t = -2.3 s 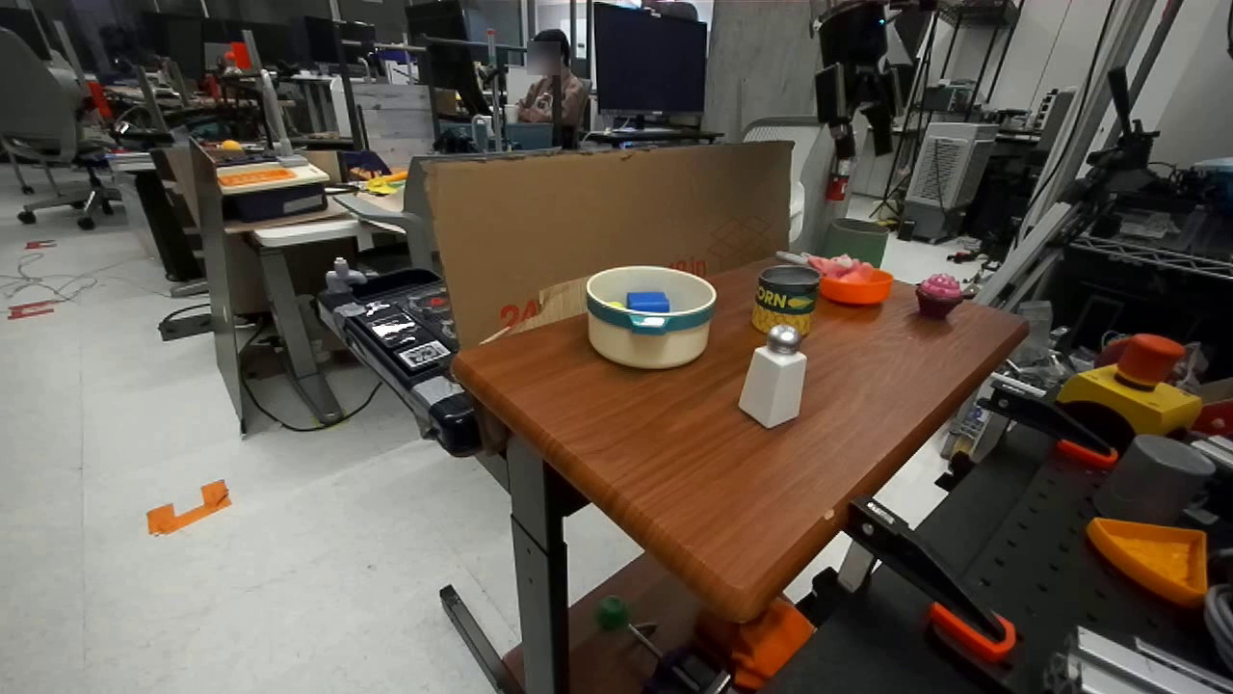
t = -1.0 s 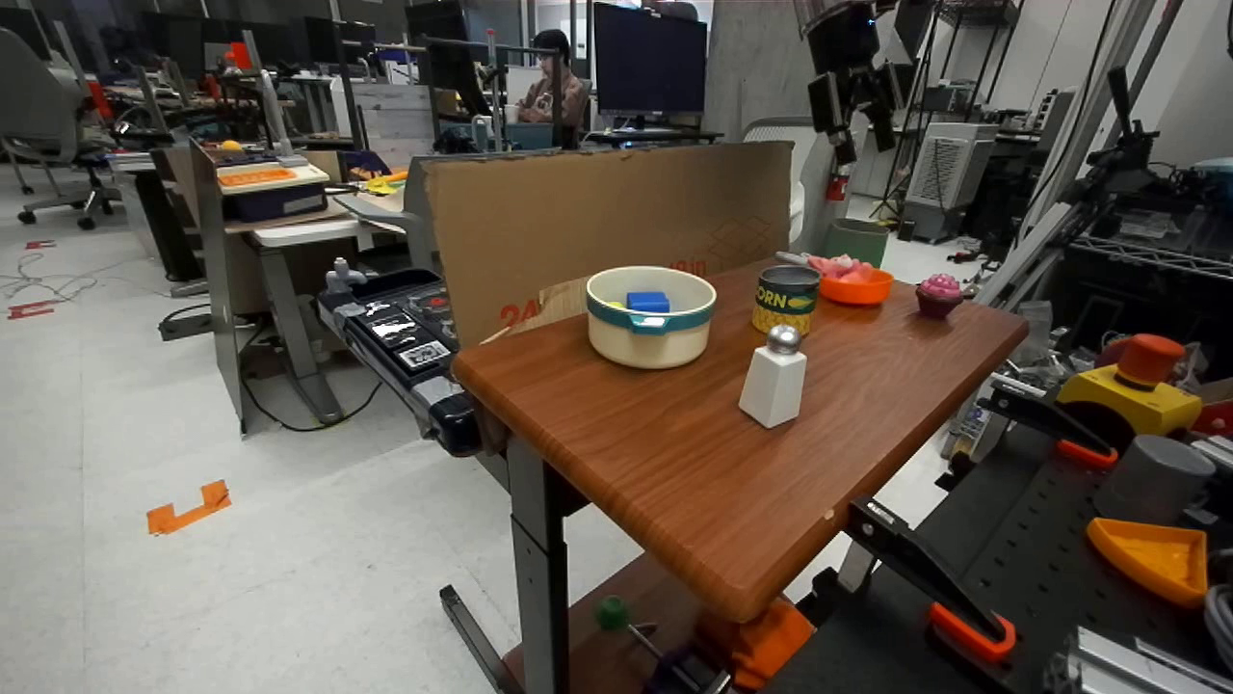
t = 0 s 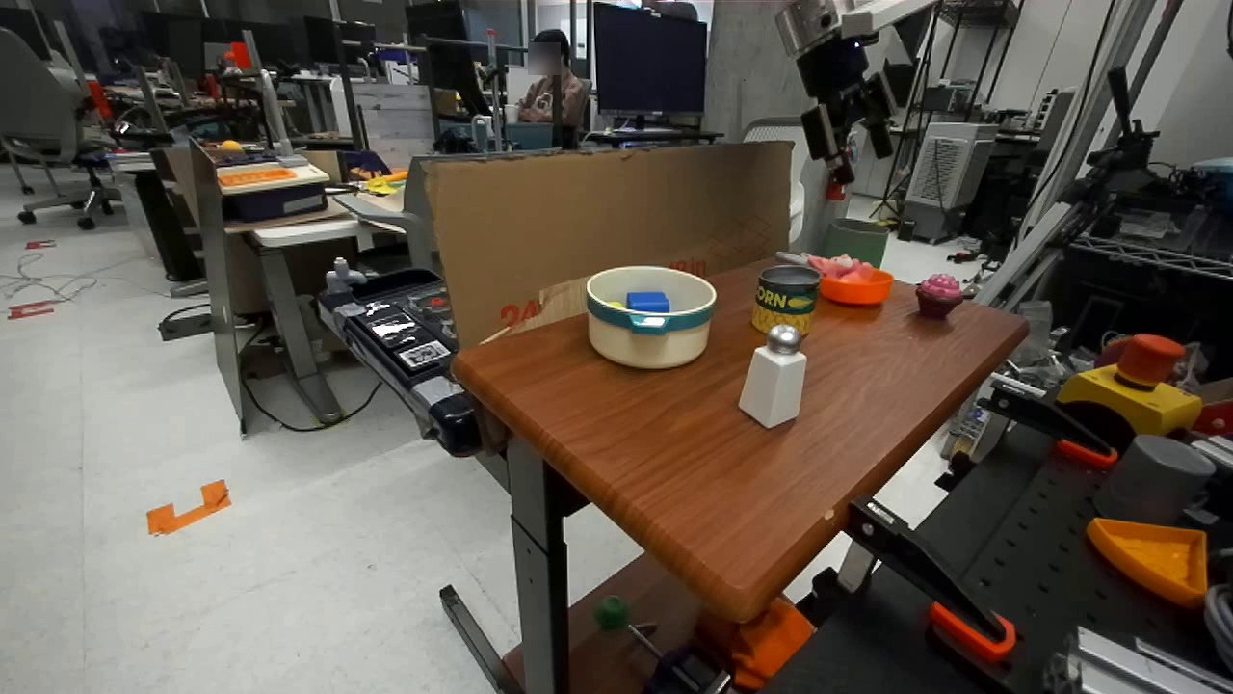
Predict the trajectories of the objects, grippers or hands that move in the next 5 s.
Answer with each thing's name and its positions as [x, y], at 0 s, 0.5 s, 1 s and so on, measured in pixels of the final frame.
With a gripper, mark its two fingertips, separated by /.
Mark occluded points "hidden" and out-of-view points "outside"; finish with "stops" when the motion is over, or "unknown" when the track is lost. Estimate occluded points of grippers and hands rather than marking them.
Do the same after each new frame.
gripper: [886, 156]/[850, 182] [886, 165]/[851, 197] [867, 169]/[837, 199] [865, 170]/[836, 197] [877, 175]/[843, 201] [886, 189]/[848, 211] [872, 189]/[838, 210] [857, 188]/[828, 208] [856, 189]/[828, 209] [854, 199]/[827, 222] [853, 202]/[828, 227]

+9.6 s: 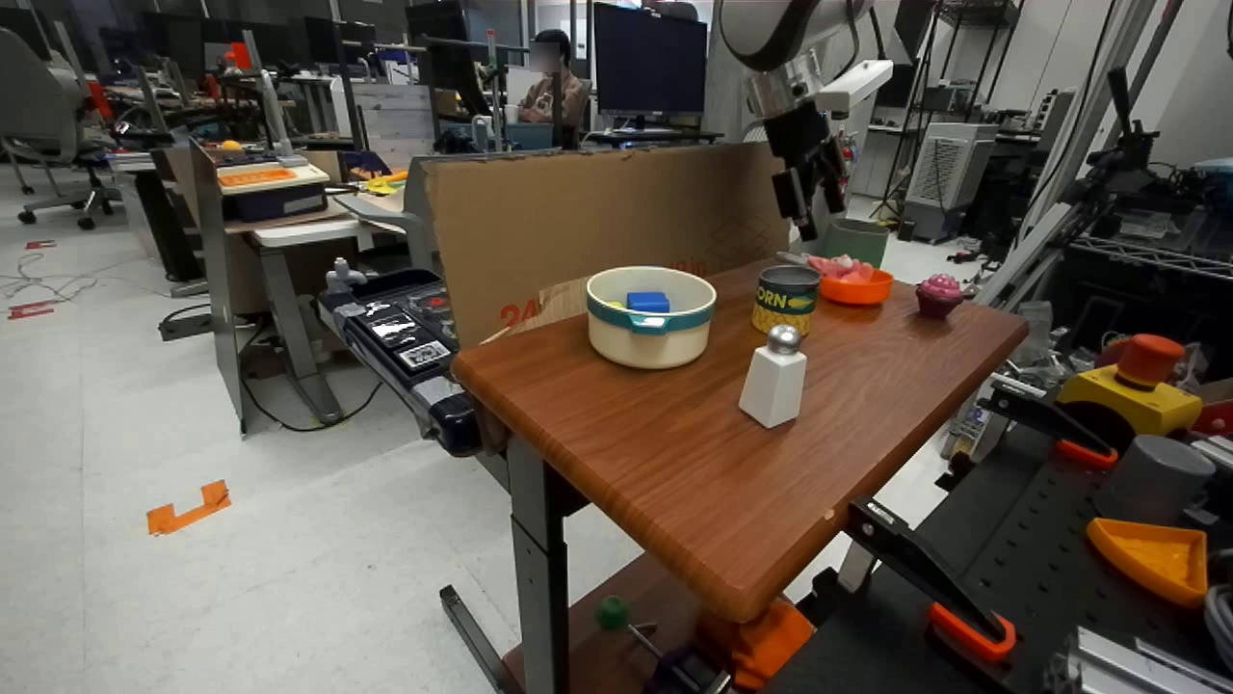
gripper: [837, 211]/[813, 238] [845, 218]/[816, 246] [844, 222]/[815, 250] [835, 228]/[808, 255] [829, 231]/[805, 258] [830, 236]/[812, 259] [825, 248]/[819, 256] [821, 253]/[821, 253] [821, 253]/[821, 253] [814, 246]/[813, 246] [817, 235]/[804, 253]

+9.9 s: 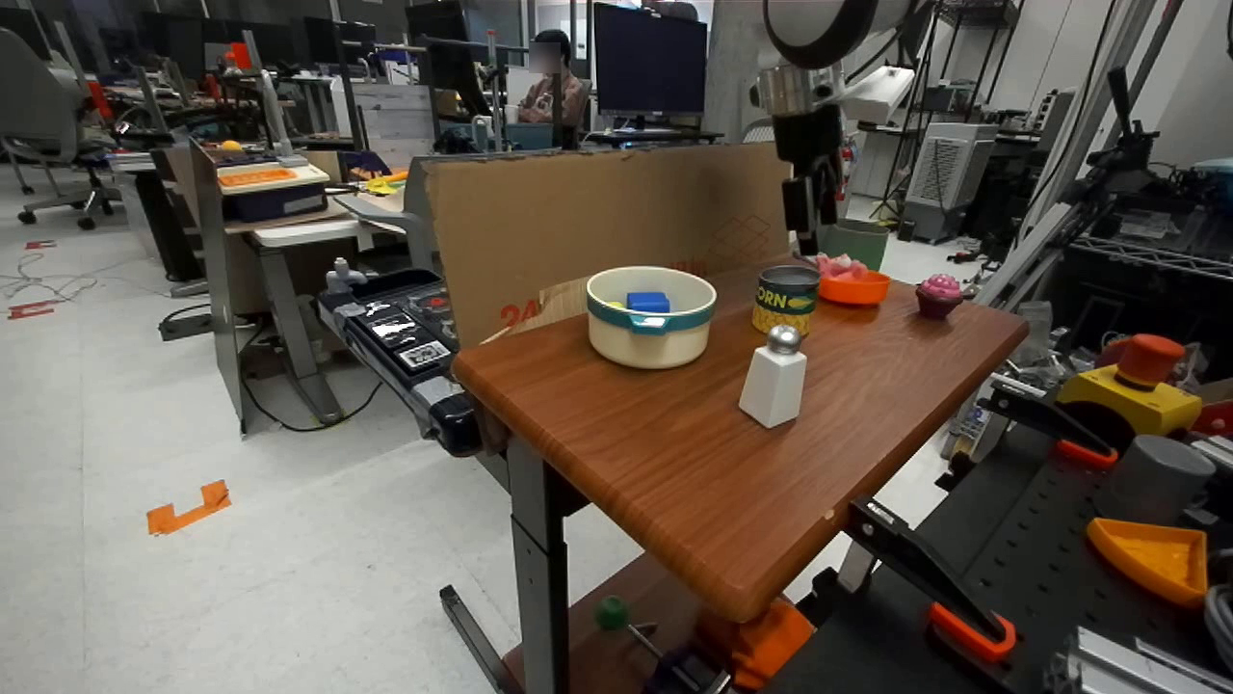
gripper: [829, 224]/[811, 253] [837, 235]/[819, 262] [842, 238]/[824, 264] [839, 252]/[829, 266] [834, 260]/[834, 261] [835, 260]/[834, 261] [825, 257]/[825, 258] [825, 252]/[820, 260] [851, 239]/[829, 265] [867, 240]/[835, 276] [874, 242]/[841, 278]

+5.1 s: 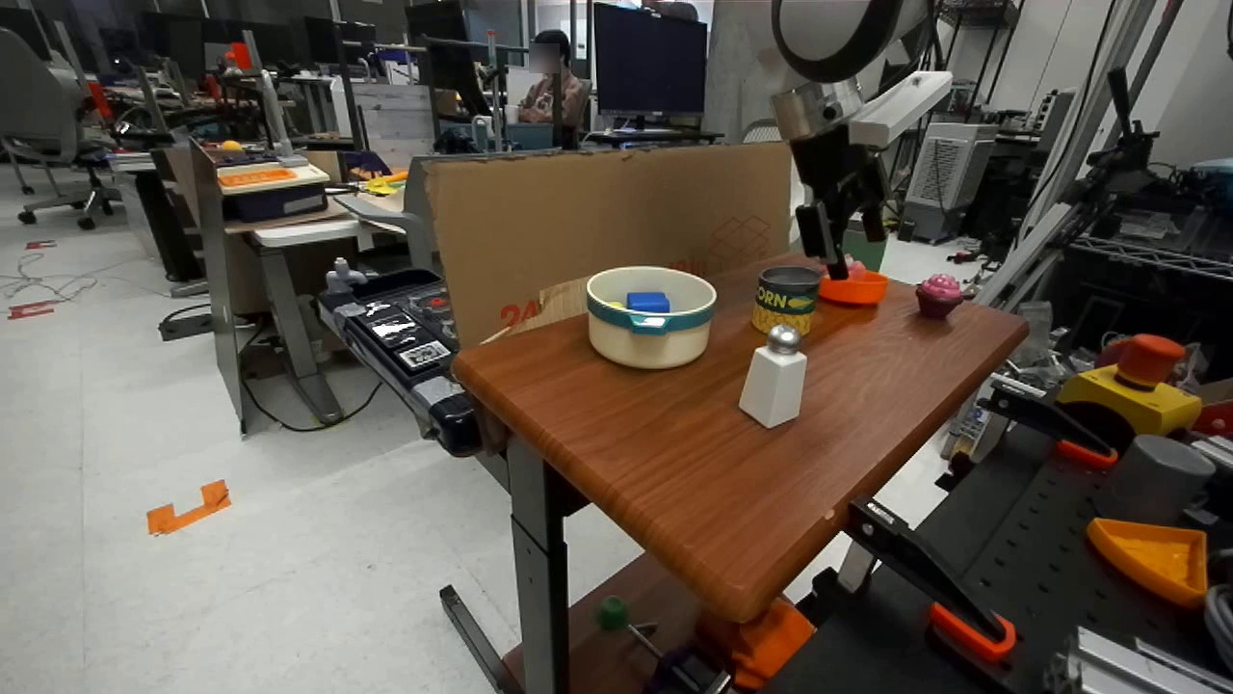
gripper: [876, 240]/[842, 276] [907, 216]/[867, 251] [964, 211]/[913, 235] [971, 212]/[919, 234] [942, 222]/[892, 245] [952, 213]/[898, 231] [945, 194]/[895, 210] [927, 185]/[883, 200] [916, 188]/[877, 203] [899, 194]/[865, 209] [877, 216]/[850, 231]

